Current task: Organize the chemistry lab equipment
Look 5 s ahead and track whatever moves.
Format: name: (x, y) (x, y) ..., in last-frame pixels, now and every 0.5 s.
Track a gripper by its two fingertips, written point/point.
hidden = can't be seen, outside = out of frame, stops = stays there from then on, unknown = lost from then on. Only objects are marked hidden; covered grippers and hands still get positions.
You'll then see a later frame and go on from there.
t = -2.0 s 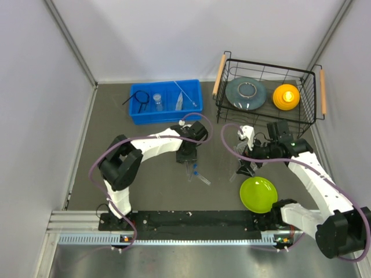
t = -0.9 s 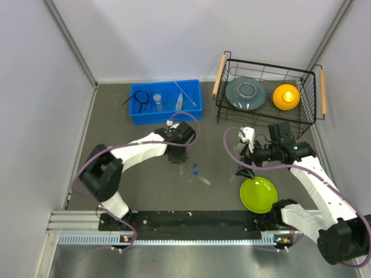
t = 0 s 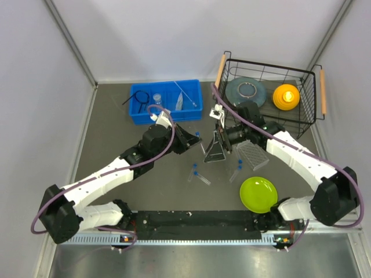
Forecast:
blue-capped test tube: (201, 143) (202, 143) (203, 143) (211, 161) (214, 167) (214, 167) (214, 167) (211, 157) (213, 140) (218, 133) (220, 133)
robot's left gripper: (200, 140)/(201, 139) (202, 140)/(203, 139) (192, 142)/(201, 138) (182, 150)/(195, 152) (204, 166)/(209, 166) (209, 170)/(211, 170) (211, 172)/(211, 172) (206, 163)/(207, 163) (207, 141)/(207, 141) (212, 136)/(212, 136) (215, 134)/(215, 134)
robot's right gripper: (203, 161)/(205, 153) (200, 154)/(201, 153) (203, 154)/(203, 153) (214, 168)/(214, 167) (216, 175)/(216, 174) (217, 177)/(216, 175) (218, 177)/(217, 176) (223, 166)/(223, 150) (223, 133)/(226, 125) (223, 129)/(222, 129) (222, 131)/(221, 131)

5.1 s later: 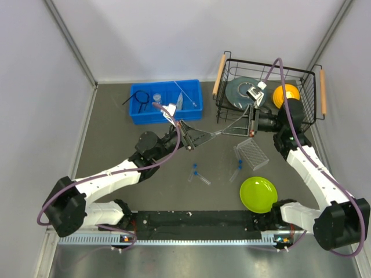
blue-capped test tube: (220, 133) (220, 138) (236, 137) (230, 144) (225, 149) (222, 153) (221, 158) (220, 160) (219, 161) (213, 162) (213, 163)
robot's left gripper: (215, 134)/(215, 134) (209, 139)/(214, 139) (175, 142)/(189, 144) (201, 155)/(209, 152) (217, 144)/(218, 140) (225, 149)/(226, 150) (222, 154)/(222, 156) (221, 157)/(222, 159) (222, 166)/(223, 166) (215, 167)/(215, 168) (216, 169)/(216, 169)
robot's right gripper: (222, 131)/(222, 131) (227, 135)/(227, 135) (242, 135)/(243, 134) (232, 144)/(233, 143) (228, 148)/(228, 147) (225, 151)/(225, 150) (225, 155)/(225, 154) (224, 158)/(224, 157) (224, 159)/(223, 158) (226, 161)/(227, 145) (226, 179)/(214, 155)

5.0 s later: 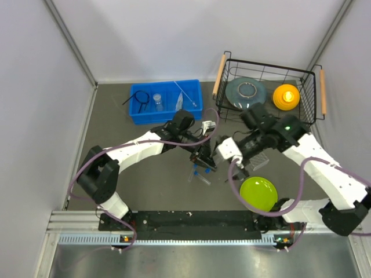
blue-capped test tube: (213, 163) hidden hidden hidden hidden hidden (241, 141) (241, 137) (244, 137) (247, 140) (246, 141)
robot's left gripper: (216, 170)/(217, 169) (217, 174)/(218, 173) (217, 174)/(218, 173) (217, 173)/(218, 172) (211, 169)/(216, 165) (184, 147)/(189, 147) (173, 152)/(179, 155) (170, 154)/(176, 158) (167, 155)/(173, 158) stops
robot's right gripper: (225, 181)/(211, 158) (215, 183)/(207, 175) (211, 179)/(205, 173) (208, 174)/(206, 172) (209, 175)/(208, 174) (221, 154)/(221, 153) (236, 131)/(237, 130) (239, 127)/(240, 126) (242, 127)/(243, 126) (241, 130)/(242, 129) (240, 131)/(241, 131)

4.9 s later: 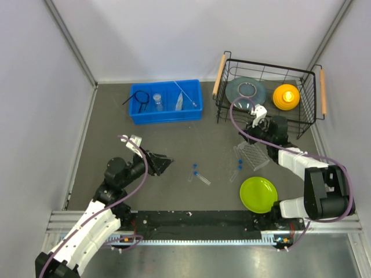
robot's right gripper: (240, 131)/(241, 131) (240, 132)/(241, 131) (239, 135)/(241, 134) (240, 138)/(242, 137) (240, 141)/(242, 139) (239, 142)/(244, 137) (239, 137)/(242, 134) (240, 137)/(241, 136) (241, 137)/(242, 137) stops

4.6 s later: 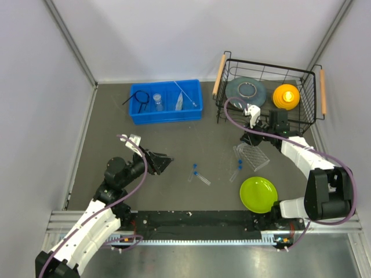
blue-capped test tube: (192, 173) (192, 173) (192, 173) (192, 173) (192, 173) (192, 172) (190, 170) (190, 165) (201, 158) (207, 156) (214, 155)
robot's left gripper: (167, 155)/(173, 157) (166, 155)/(174, 158) (169, 161)/(180, 161) (188, 169)/(198, 171) (184, 177)/(193, 180) (188, 177)/(193, 178) (186, 175)/(188, 176) (187, 168)/(188, 168) (201, 163)/(202, 163) (206, 161)/(207, 162) (211, 159)/(212, 160)
robot's right gripper: (241, 138)/(242, 137) (239, 140)/(242, 137) (240, 137)/(248, 129) (244, 135)/(253, 124) (242, 141)/(251, 129) (242, 143)/(251, 130) (242, 144)/(250, 131) (238, 150)/(244, 136) (236, 150)/(240, 137) (235, 152)/(237, 139) (232, 155)/(233, 141)

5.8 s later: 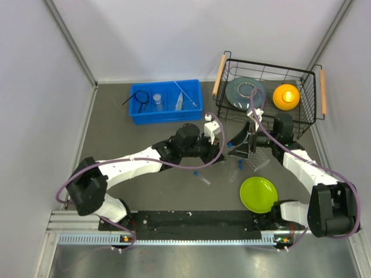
blue-capped test tube: (225, 153) (227, 153) (240, 144) (254, 137) (253, 139) (249, 142) (246, 144) stops
robot's left gripper: (225, 157)/(226, 158) (226, 157)/(227, 158) (208, 147)/(221, 158) (176, 150)/(190, 154) (177, 153)/(190, 158) (177, 154)/(190, 158) (177, 154)/(190, 158) (177, 154)/(190, 159) (178, 155)/(191, 159) (181, 161)/(194, 165) (185, 167)/(202, 167)
robot's right gripper: (226, 152)/(227, 143) (226, 149)/(227, 148) (236, 140)/(236, 139) (253, 133)/(254, 132) (251, 135)/(253, 134) (248, 137)/(249, 137) (246, 140)/(248, 139) (245, 141)/(247, 140) (244, 141)/(246, 139) (244, 139)/(247, 136) (243, 142)/(248, 137)

